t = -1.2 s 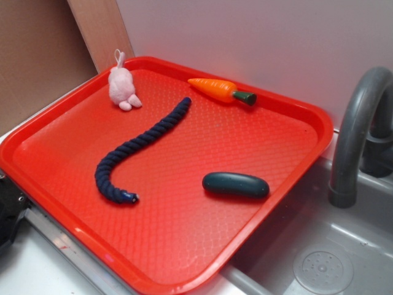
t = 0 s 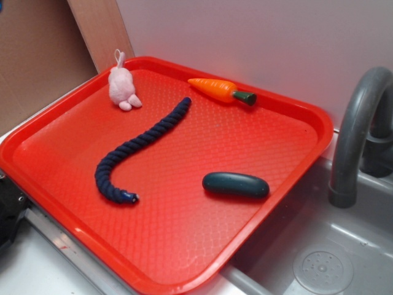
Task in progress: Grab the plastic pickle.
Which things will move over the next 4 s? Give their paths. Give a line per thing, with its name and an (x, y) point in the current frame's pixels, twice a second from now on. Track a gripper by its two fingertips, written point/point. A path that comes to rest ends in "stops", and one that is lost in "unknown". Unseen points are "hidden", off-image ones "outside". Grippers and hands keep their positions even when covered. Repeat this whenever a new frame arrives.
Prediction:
dark green plastic pickle: (236, 185) (236, 185) (236, 185) (236, 185) (237, 185) (241, 183) (232, 168) (181, 118) (109, 34)
robot's right gripper: outside (52, 24)/(28, 57) (127, 58)/(104, 91) (170, 106)/(147, 139) (192, 142)/(168, 176) (217, 161)/(195, 196) (225, 175)/(212, 199) (179, 132)/(173, 156) (60, 35)/(65, 42)

